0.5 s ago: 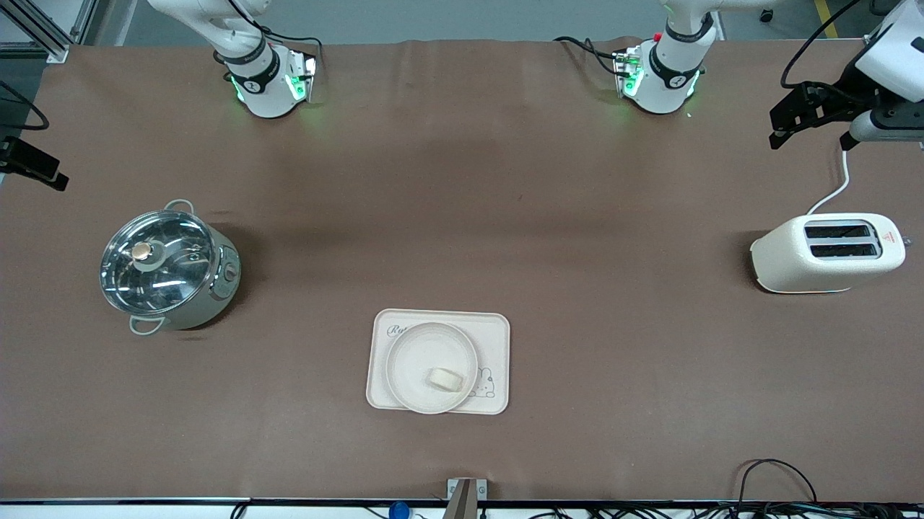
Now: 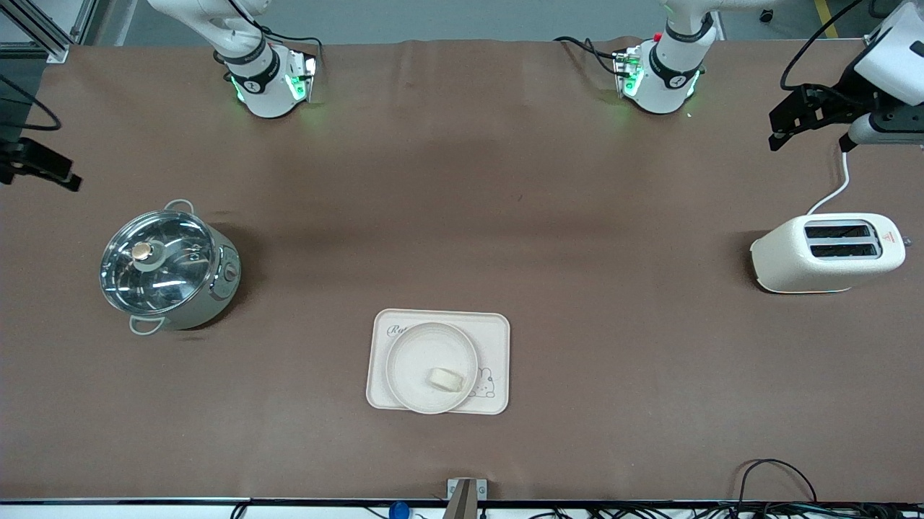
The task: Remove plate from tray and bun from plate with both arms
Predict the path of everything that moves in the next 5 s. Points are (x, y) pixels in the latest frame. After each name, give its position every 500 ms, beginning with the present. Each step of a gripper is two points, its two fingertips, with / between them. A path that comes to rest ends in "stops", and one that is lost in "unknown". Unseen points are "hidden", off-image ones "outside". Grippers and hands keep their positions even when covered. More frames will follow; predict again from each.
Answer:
round white plate: (432, 368) (432, 368) (432, 368) (432, 369) (431, 378) (438, 381) (472, 334) (451, 284) (445, 270) stops
small white bun: (446, 379) (446, 379) (446, 379) (446, 380) (444, 389) (452, 393) (486, 347) (465, 297) (460, 283) (465, 283) hidden
robot's left gripper: (773, 147)/(839, 148) (788, 155)/(853, 154) (780, 165)/(843, 164) (766, 186)/(826, 185) (764, 192)/(823, 192) (763, 193)/(822, 193) (763, 193)/(822, 193) (728, 196)/(785, 191) (630, 228)/(678, 217) (512, 264)/(546, 240) (459, 289)/(480, 261)
robot's right gripper: (15, 179)/(77, 185) (228, 268)/(275, 272) (334, 339)/(370, 349) (369, 364)/(392, 370) (381, 371)/(389, 373) (395, 375)/(397, 375) (430, 330)/(432, 330) (406, 278)/(408, 278) (402, 270)/(407, 270) (389, 273)/(417, 271) (297, 275)/(336, 276)

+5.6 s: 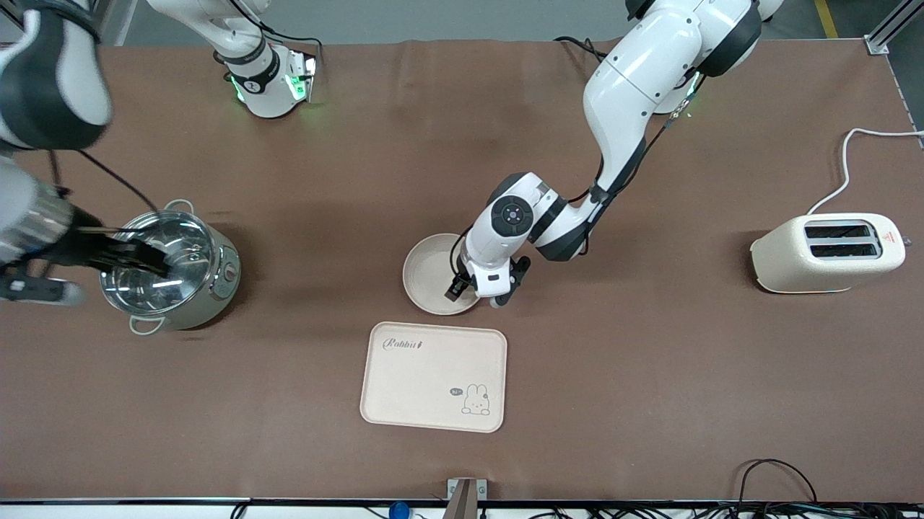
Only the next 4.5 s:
robot's left gripper: (451, 294)/(466, 271) (454, 290)/(461, 280) (461, 279)/(463, 276) (560, 318)/(563, 313) (648, 334)/(651, 329) (645, 341)/(659, 323) (664, 361)/(691, 328) (733, 313)/(783, 292) (782, 204)/(854, 200) (782, 151)/(849, 151)
robot's right gripper: (110, 268)/(162, 272) outside/(54, 197) outside/(51, 190) (11, 182)/(73, 188) (11, 185)/(75, 190) (9, 189)/(73, 195) (6, 189)/(70, 195) (10, 187)/(73, 193) (33, 186)/(97, 189) (39, 190)/(103, 191)

